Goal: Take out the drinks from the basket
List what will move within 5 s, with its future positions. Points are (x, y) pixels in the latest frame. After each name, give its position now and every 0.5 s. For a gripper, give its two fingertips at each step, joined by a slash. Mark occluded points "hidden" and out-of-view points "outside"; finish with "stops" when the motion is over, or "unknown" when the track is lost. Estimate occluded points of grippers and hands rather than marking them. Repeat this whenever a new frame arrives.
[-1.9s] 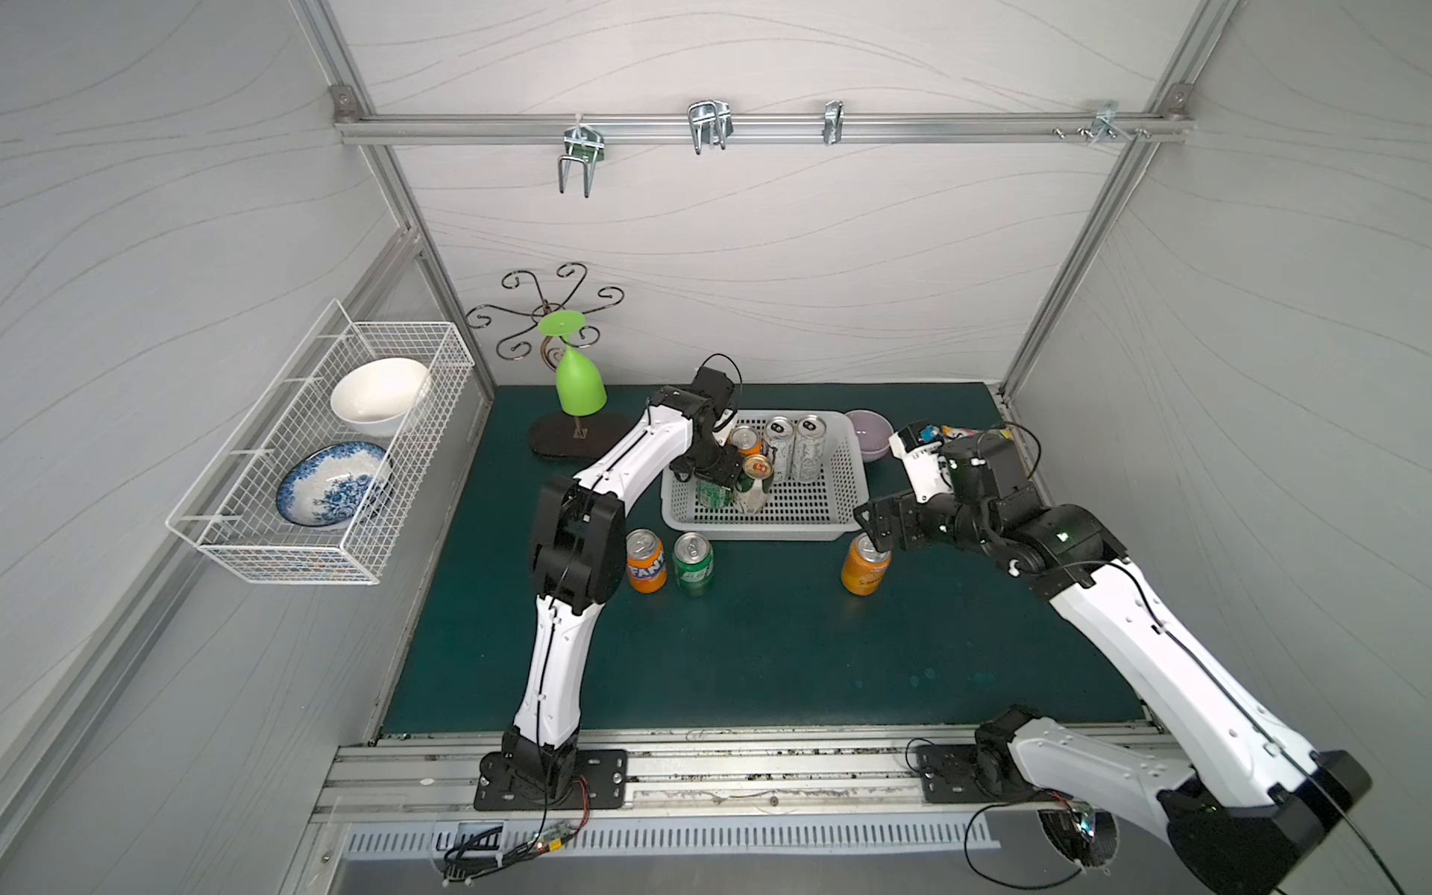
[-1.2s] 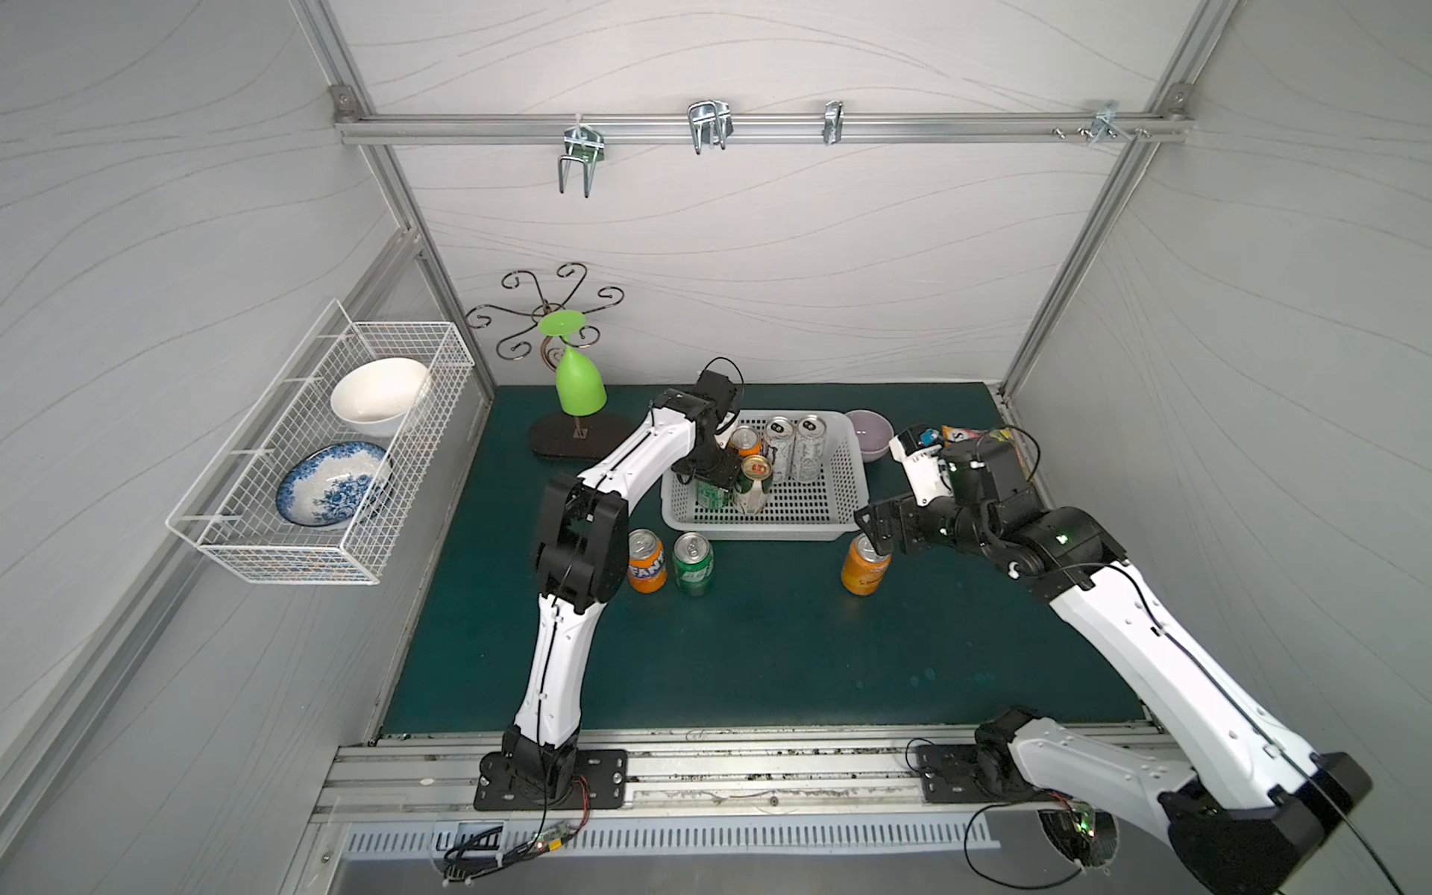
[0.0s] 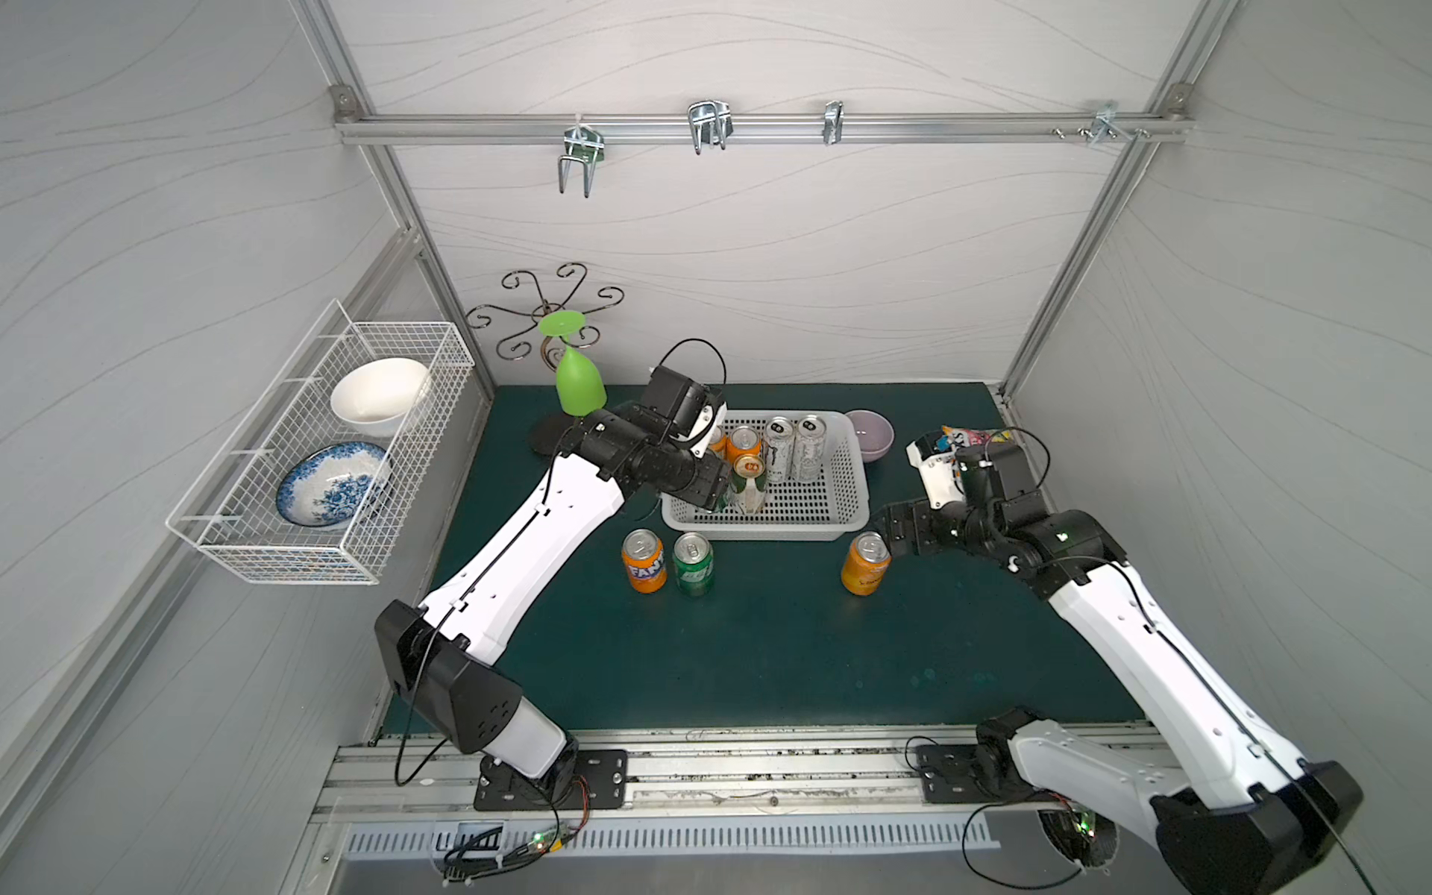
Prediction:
green soda can: (698, 481) (718, 527) (735, 559) (748, 567) stops
robot's left gripper: (690, 472)/(727, 489) (719, 520)/(755, 544) (723, 548)/(759, 570) (739, 554)/(773, 575) (742, 555)/(776, 576) (742, 555)/(776, 575) (736, 559)/(770, 577) (735, 555)/(769, 572) (734, 554)/(768, 570) (733, 546)/(774, 565) (726, 523)/(775, 546)

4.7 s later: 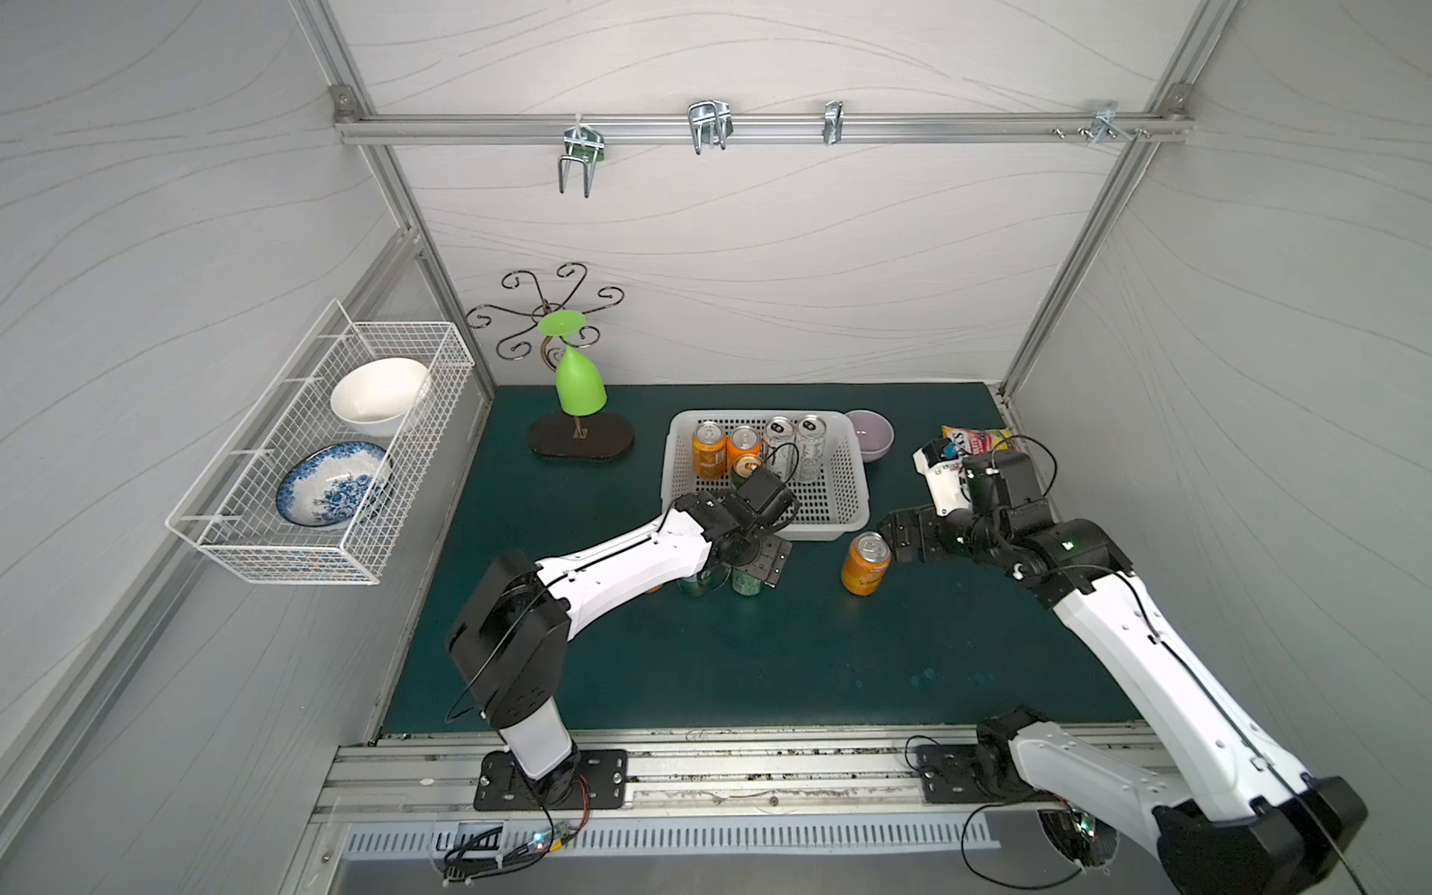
green and cream can with gold top: (750, 486) hidden (750, 486) (750, 486) (750, 486) (750, 486) (750, 486) (754, 481) (767, 468) (795, 480) (819, 519)
robot's left gripper: (732, 540)/(775, 560) (707, 509)/(761, 532) (611, 515)/(669, 521) (585, 538)/(645, 541) stops
robot's right gripper: (881, 526)/(935, 513) (870, 504)/(922, 492) (798, 491)/(846, 468) (746, 491)/(789, 464) (730, 487)/(768, 465) (732, 488)/(766, 468) (737, 488)/(765, 471) (740, 481)/(768, 465) (759, 463)/(790, 444) (786, 479)/(820, 457) (811, 515)/(846, 492)

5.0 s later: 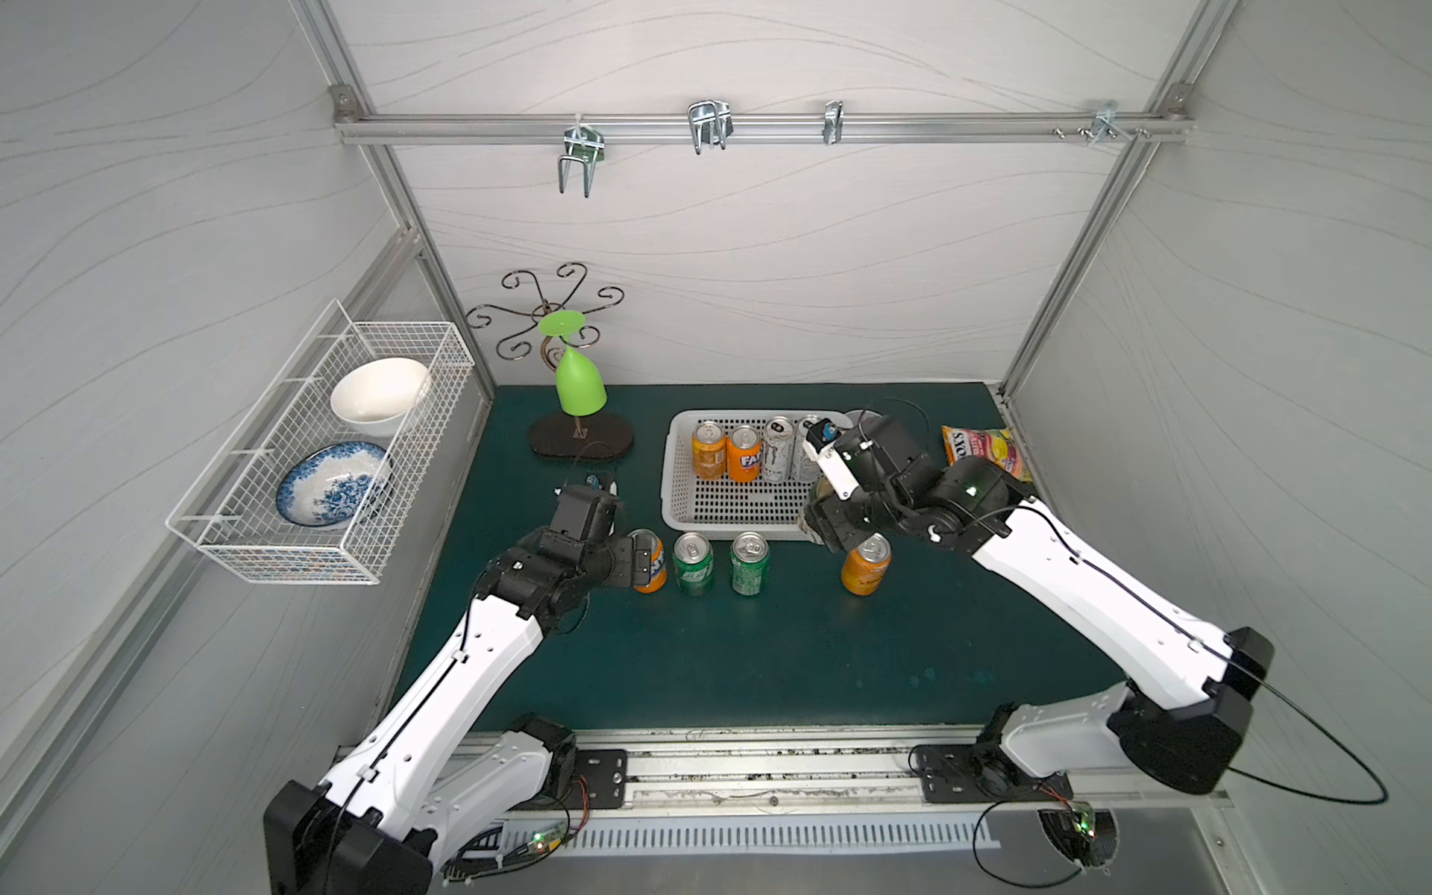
green and cream can with gold top: (821, 521) (823, 549) (816, 560) stops
robot's left gripper: (586, 547)/(645, 551) (586, 547)/(645, 551) (587, 548)/(646, 552) (588, 547)/(647, 552) (588, 547)/(647, 552) (588, 547)/(647, 552) (588, 547)/(647, 552) (590, 547)/(648, 552) (600, 544)/(657, 550) (606, 534)/(662, 539) (637, 487)/(691, 492)
robot's right gripper: (812, 519)/(848, 496) (816, 549)/(851, 528) (802, 562)/(835, 541) (795, 567)/(827, 548) (797, 564)/(830, 547) (795, 567)/(827, 550) (795, 567)/(828, 551) (788, 557)/(828, 538) (803, 523)/(851, 504) (874, 506)/(930, 496) (891, 522)/(947, 515)

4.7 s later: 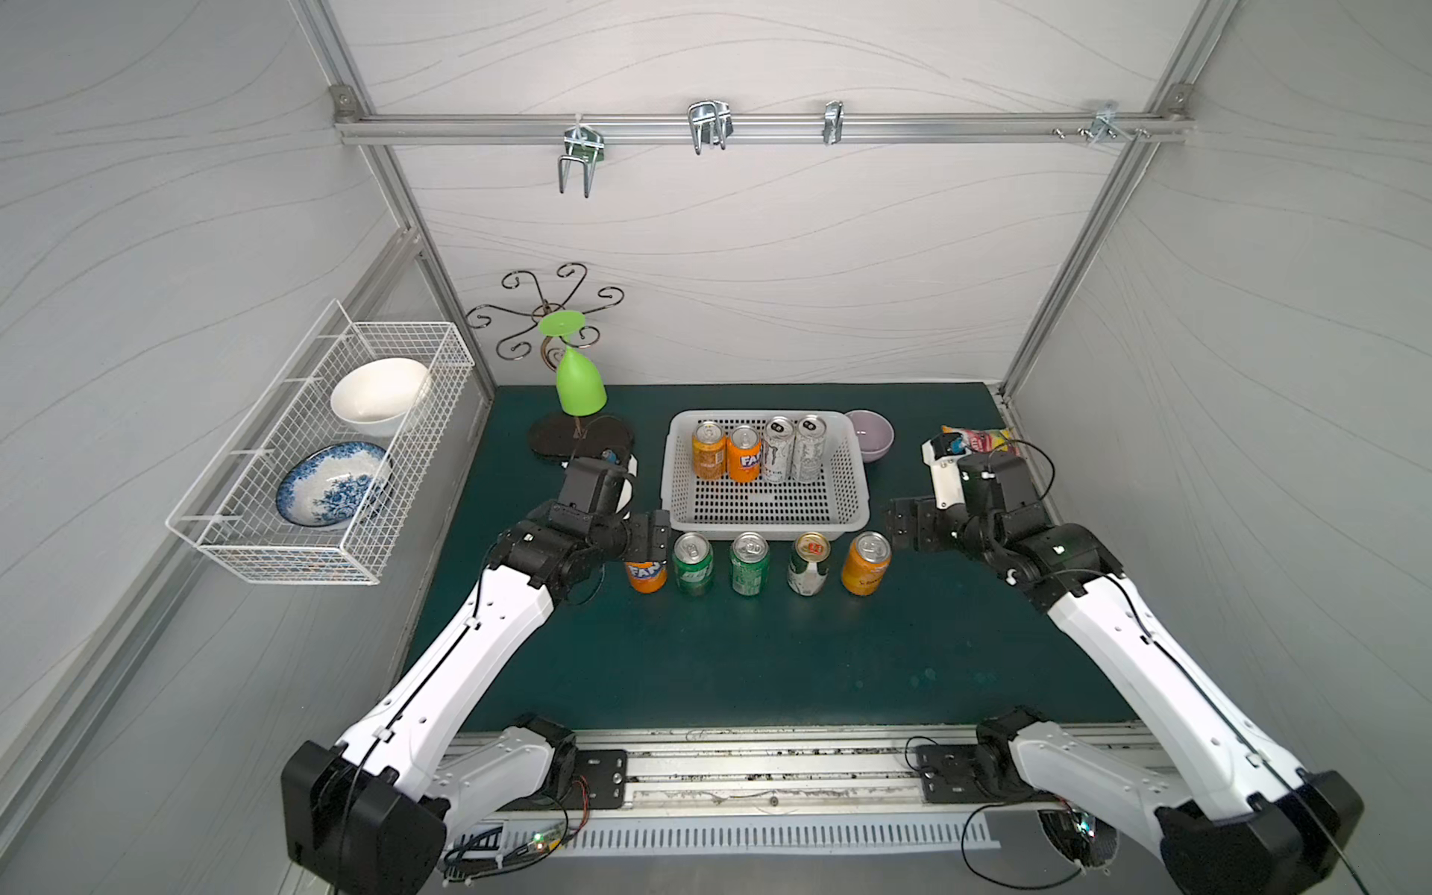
orange soda can: (709, 450) (709, 450) (709, 450) (709, 450) (709, 450) (709, 450) (708, 450) (703, 449) (696, 436) (668, 465) (644, 527)
robot's left gripper: (612, 521)/(669, 526) (647, 467)/(699, 473) (670, 432)/(716, 445) (682, 433)/(720, 455) (690, 438)/(722, 464) (699, 437)/(727, 462) (703, 439)/(725, 459) (697, 442)/(719, 462) (683, 418)/(709, 439) (652, 438)/(685, 458) (620, 513)/(658, 529)
robot's right gripper: (885, 512)/(941, 505) (892, 525)/(948, 518) (898, 527)/(954, 519) (902, 530)/(959, 524) (903, 532)/(961, 526) (906, 534)/(964, 529) (909, 536)/(967, 530) (909, 535)/(967, 529) (902, 528)/(958, 522) stops

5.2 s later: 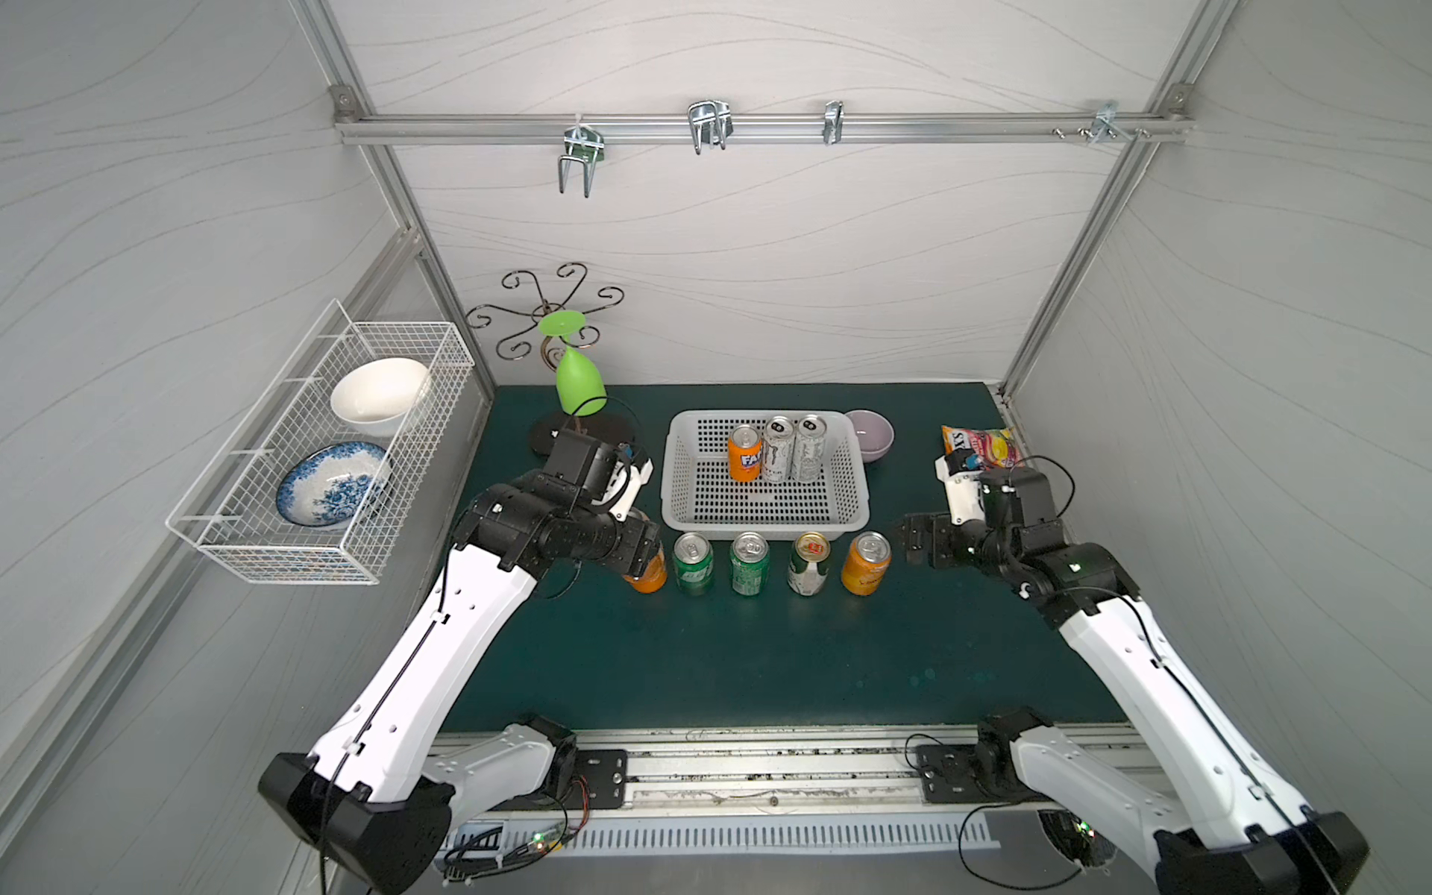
orange soda can: (638, 550) (643, 590) (648, 624) stops
robot's left gripper: (618, 534)/(657, 550) (621, 596)/(661, 611) (629, 611)/(670, 620) (637, 614)/(678, 620) (642, 618)/(682, 625) (639, 616)/(685, 624) (630, 608)/(687, 619) (636, 570)/(696, 584) (589, 539)/(650, 542) (576, 551)/(635, 548) (578, 556)/(636, 554)
robot's right gripper: (896, 526)/(950, 520) (896, 526)/(950, 520) (896, 526)/(950, 520) (896, 527)/(950, 520) (896, 527)/(950, 520) (896, 527)/(950, 521) (892, 530)/(946, 522) (878, 511)/(928, 500) (852, 476)/(898, 457) (807, 444)/(845, 417) (802, 448)/(832, 417)

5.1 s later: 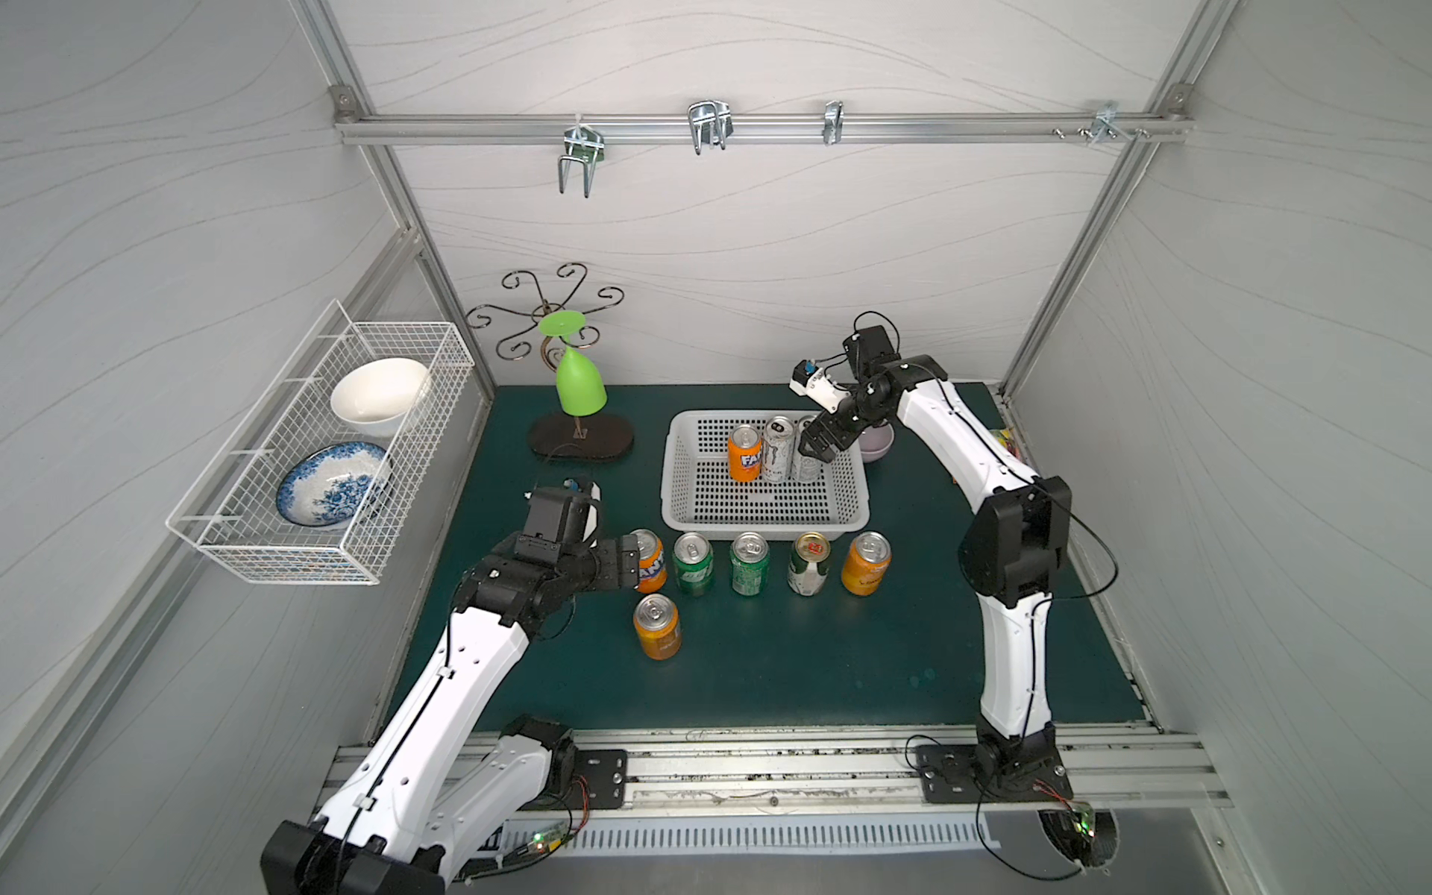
tall silver-white can: (810, 450) (810, 450) (810, 450) (812, 449) (820, 448) (830, 428) (802, 480) (781, 564) (751, 603) (738, 617) (733, 621)
robot's right gripper: (803, 451)/(831, 420) (802, 455)/(821, 426) (803, 453)/(819, 428) (801, 449)/(814, 429) (810, 452)/(826, 432) (826, 421)/(849, 399) (797, 488)/(819, 459) (776, 574)/(794, 538) (740, 613)/(756, 576) (723, 624)/(739, 589) (716, 628)/(731, 594)

